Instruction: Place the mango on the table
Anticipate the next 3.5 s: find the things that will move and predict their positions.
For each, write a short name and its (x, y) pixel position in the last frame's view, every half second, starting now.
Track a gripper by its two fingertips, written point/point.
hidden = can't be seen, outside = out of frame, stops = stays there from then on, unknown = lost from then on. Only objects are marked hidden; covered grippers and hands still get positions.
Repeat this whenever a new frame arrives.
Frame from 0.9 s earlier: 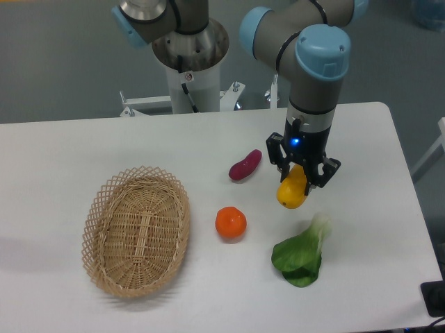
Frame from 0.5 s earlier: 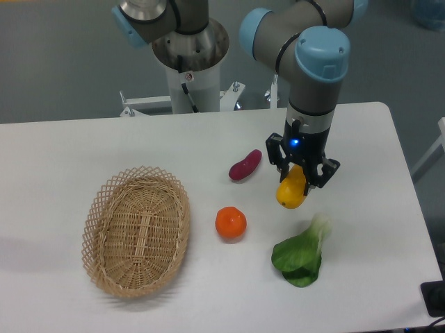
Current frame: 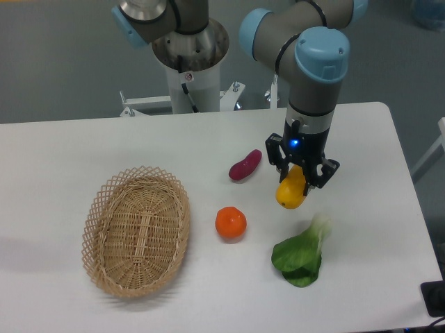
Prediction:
yellow mango: (293, 187) (291, 194) (278, 214) (275, 219) (271, 222) stops
gripper: (302, 191)/(287, 183) (300, 196)/(286, 189) (286, 217)/(272, 212) (286, 224)/(273, 218) (278, 226)/(265, 219) (278, 225)/(261, 216) (288, 228)/(256, 210) (299, 226)/(265, 209)

